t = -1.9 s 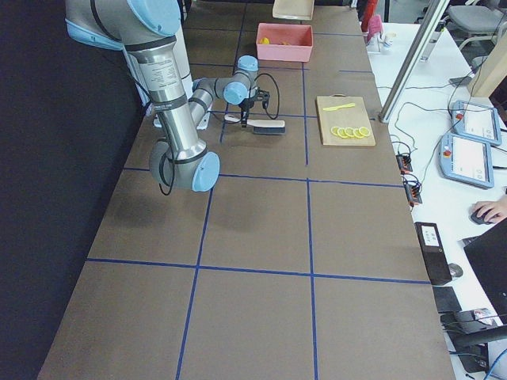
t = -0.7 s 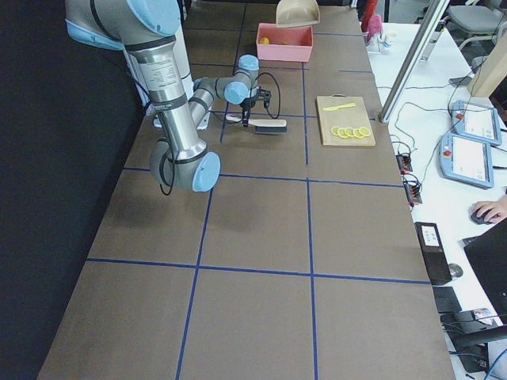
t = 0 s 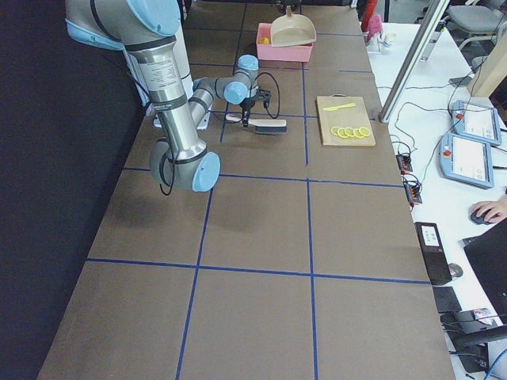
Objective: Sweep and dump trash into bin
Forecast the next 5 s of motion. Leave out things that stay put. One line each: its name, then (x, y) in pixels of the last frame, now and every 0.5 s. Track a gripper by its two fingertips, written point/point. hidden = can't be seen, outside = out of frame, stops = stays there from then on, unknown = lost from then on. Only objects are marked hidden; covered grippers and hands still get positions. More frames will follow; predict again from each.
beige dustpan: (292, 29) (284, 46) (276, 62) (267, 79) (266, 85) (265, 91) (264, 95) stops
robot's left gripper: (288, 21)/(283, 21) (277, 40)/(272, 41) (266, 55)/(261, 54) (262, 68)/(257, 68) (263, 79)/(258, 79) (263, 83)/(257, 83) (265, 84)/(258, 84) (270, 79)/(255, 80) (271, 72)/(255, 73) (281, 59)/(265, 63) (296, 33)/(283, 40)

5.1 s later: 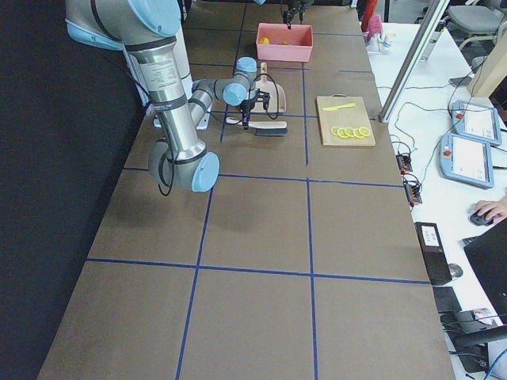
hand brush with dark bristles: (262, 127) (262, 127) (263, 126) (263, 126) (266, 132) (269, 142) (266, 167) (260, 199) (255, 223) stops
robot's left gripper: (299, 24)/(288, 32) (295, 6)/(290, 15) outside/(281, 6) outside stops
robot's right gripper: (246, 126)/(246, 129) (246, 125)/(246, 129) (246, 125)/(246, 129) (247, 125)/(247, 129) (253, 125)/(252, 129) (253, 139)/(253, 143) (248, 168)/(248, 173) (240, 204)/(240, 209) (237, 222)/(237, 228) (235, 226)/(234, 232) (237, 219)/(236, 237)

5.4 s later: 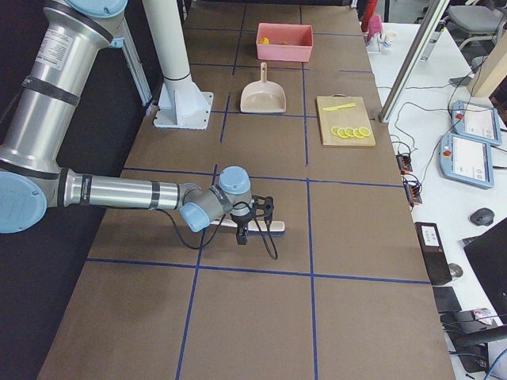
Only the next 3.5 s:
robot's right gripper: (247, 219)/(245, 241) (250, 235)/(250, 260) (247, 252)/(247, 280) (245, 250)/(244, 278) stops

